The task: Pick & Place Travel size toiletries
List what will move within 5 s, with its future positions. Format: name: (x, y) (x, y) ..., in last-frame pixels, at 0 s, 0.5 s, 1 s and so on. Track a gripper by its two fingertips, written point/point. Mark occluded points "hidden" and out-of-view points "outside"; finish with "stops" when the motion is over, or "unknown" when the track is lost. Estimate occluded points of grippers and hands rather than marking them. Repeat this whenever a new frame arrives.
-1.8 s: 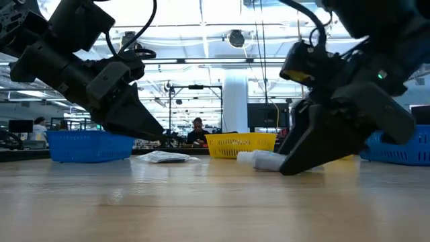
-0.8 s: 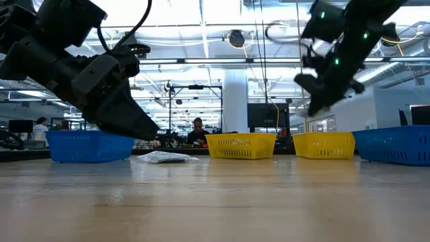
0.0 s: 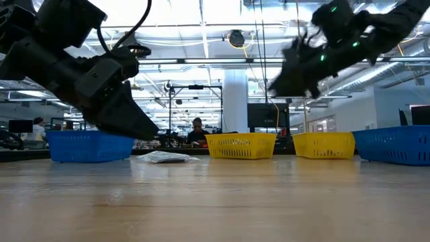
round dark item in clear plastic bag: (167, 157) (167, 157) (169, 157) (173, 157) (179, 158) (180, 159) (181, 159) (182, 160) (183, 160) (187, 161) (190, 154)
robot's left gripper: (156, 138)/(159, 131) (160, 131)/(169, 126) (174, 140)/(180, 140) (175, 160)/(178, 163) (190, 150)/(190, 150) (198, 138)/(198, 138) (168, 156)/(180, 155) (185, 154)/(185, 153) (191, 146)/(193, 145) (175, 158)/(183, 156) (188, 150)/(188, 150)
robot's right gripper: (274, 94)/(281, 98) (268, 78)/(268, 83) (264, 113)/(262, 115) (263, 112)/(261, 115) (265, 115)/(262, 116) (269, 110)/(263, 107) (267, 114)/(262, 113) stops

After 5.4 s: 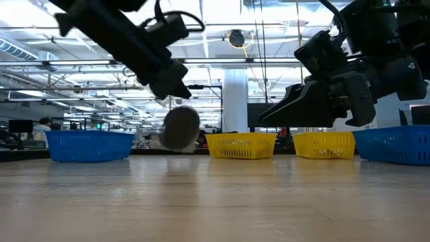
round dark item in clear plastic bag: (180, 128) (175, 143) (169, 157) (223, 163) (241, 164) (250, 164) (257, 164) (309, 146) (360, 128) (400, 115) (397, 127)
robot's left gripper: (190, 96)/(191, 96) (197, 107)/(197, 107) (173, 147)/(173, 147) (233, 93)/(233, 93) (212, 141)/(212, 141) (218, 172)/(218, 172) (221, 139)/(221, 139) (195, 100)/(195, 100) (195, 147)/(195, 148) stops
robot's right gripper: (267, 118)/(263, 117) (266, 116)/(262, 116) (265, 115)/(261, 115) (267, 118)/(263, 118) (264, 152)/(265, 158) (263, 148)/(264, 159) (265, 153)/(265, 153) (308, 95)/(308, 95) (377, 58)/(377, 58) (391, 85)/(391, 85) (386, 100)/(386, 100)

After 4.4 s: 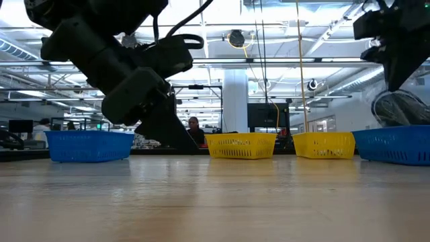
round dark item in clear plastic bag: (401, 113) (397, 125) (394, 137) hidden hidden hidden hidden hidden hidden hidden hidden
robot's left gripper: (198, 149)/(198, 149) (197, 149)/(197, 150) (197, 150)/(197, 151) (197, 150)/(197, 150) (197, 150)/(198, 150) (197, 150)/(198, 150) (198, 149)/(199, 149) (198, 149)/(198, 149) (198, 148)/(199, 149) (200, 147)/(200, 147) (199, 140)/(199, 140)
robot's right gripper: (392, 80)/(391, 80) (387, 98)/(386, 98) (385, 98)/(379, 98) (400, 119)/(399, 119) (388, 109)/(388, 109) (292, 63)/(292, 63) (328, 44)/(328, 44) (353, 41)/(353, 41) (354, 52)/(354, 52) (353, 62)/(352, 63) (343, 73)/(343, 73)

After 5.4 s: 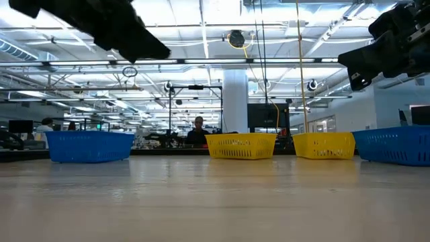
robot's left gripper: (175, 60)/(175, 59) (121, 45)/(120, 44) (94, 34)/(93, 32) (93, 45)/(91, 44) (93, 54)/(91, 53) (100, 59)/(99, 58) (101, 58)/(101, 57) (100, 60)/(100, 60) (100, 59)/(100, 59) (101, 56)/(100, 56) (101, 56)/(100, 55)

